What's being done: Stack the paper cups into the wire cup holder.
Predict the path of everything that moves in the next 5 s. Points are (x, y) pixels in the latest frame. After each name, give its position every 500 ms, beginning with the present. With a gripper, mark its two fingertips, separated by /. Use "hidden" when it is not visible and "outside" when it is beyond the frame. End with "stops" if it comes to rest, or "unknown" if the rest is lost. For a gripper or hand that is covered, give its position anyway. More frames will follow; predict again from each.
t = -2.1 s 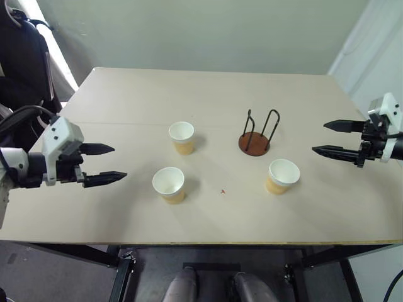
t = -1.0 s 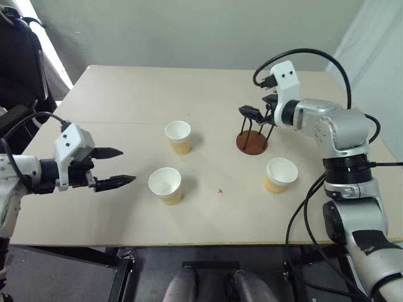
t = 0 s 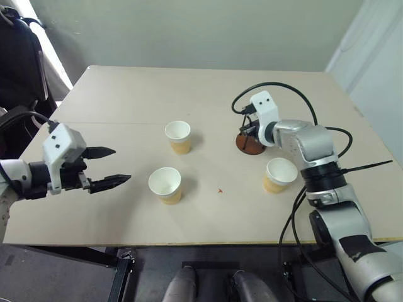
wire cup holder with wooden base: (254, 133) (235, 127) (216, 164) (219, 177) (217, 184) stops
yellow paper cup: (279, 175) (279, 175) (279, 175) (279, 175) (279, 175) (279, 175) (279, 175) (279, 175) (280, 173) (251, 146) (226, 154)
left gripper: (116, 152)/(132, 176) (117, 148)/(133, 172) (121, 148)/(136, 173) (121, 151)/(137, 176) (125, 151)/(140, 176) (145, 149)/(154, 178) (165, 147)/(168, 179) (162, 160)/(163, 192) (159, 157)/(162, 190) (155, 157)/(159, 189) (153, 161)/(157, 193)
right gripper: (246, 125)/(240, 129) (232, 124)/(230, 128) (222, 171)/(224, 176) (225, 183)/(228, 189) (227, 184)/(231, 195) (252, 173)/(257, 195) (277, 163)/(282, 194) (279, 166)/(285, 197) (280, 179)/(279, 185) (261, 148)/(258, 156) (238, 155)/(235, 166)

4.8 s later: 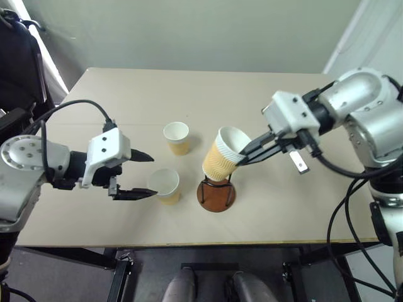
wire cup holder with wooden base: (217, 184) (217, 184) (217, 184) (217, 184) (217, 184) (220, 184) (221, 184) (225, 184) (225, 184) stops
yellow paper cup: (226, 153) (226, 155) (217, 176) (215, 181) (215, 181) (219, 181) (220, 181) (224, 182) (225, 182) (225, 182) (229, 182)
yellow paper cup: (164, 186) (164, 186) (164, 186) (164, 186) (165, 186) (175, 172) (218, 133) (225, 143) (224, 159) (227, 175) (230, 178)
yellow paper cup: (176, 138) (176, 138) (176, 138) (176, 138) (178, 138) (181, 137) (184, 138) (187, 138) stops
left gripper: (154, 160)/(158, 192) (151, 161)/(155, 194) (155, 161)/(157, 194) (166, 182)/(158, 216) (169, 191)/(166, 209) (175, 179)/(176, 187) (214, 138)/(219, 150) (222, 149)/(223, 159) (227, 148)/(220, 165) (240, 134)/(220, 164) (205, 125)/(199, 153)
right gripper: (239, 154)/(236, 165) (236, 157)/(233, 168) (226, 150)/(241, 183) (279, 129)/(288, 167) (294, 129)/(297, 168) (298, 128)/(300, 167) (303, 132)/(301, 171) (312, 134)/(307, 173) stops

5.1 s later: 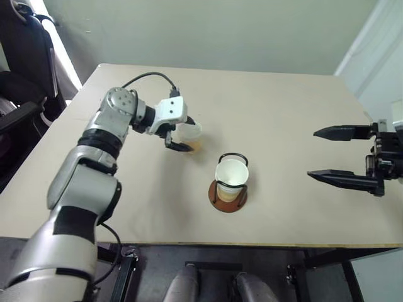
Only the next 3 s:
yellow paper cup: (230, 182) (230, 182) (230, 182) (230, 182) (230, 182) (226, 182) (221, 182)
yellow paper cup: (231, 178) (231, 178) (231, 178) (231, 178) (231, 178) (228, 178) (222, 178)
yellow paper cup: (190, 138) (190, 138) (205, 124) (237, 141) (232, 151) (229, 173) (223, 173)
left gripper: (195, 124)/(194, 150) (193, 137)/(193, 151) (207, 124)/(209, 131) (232, 148)/(233, 157) (227, 159)/(227, 167) (215, 137)/(202, 163) (181, 111)/(176, 146)
right gripper: (313, 134)/(307, 173) (312, 134)/(306, 173) (318, 135)/(311, 174) (321, 135)/(313, 176) (324, 137)/(314, 176) (321, 138)/(313, 176) (317, 145)/(313, 182)

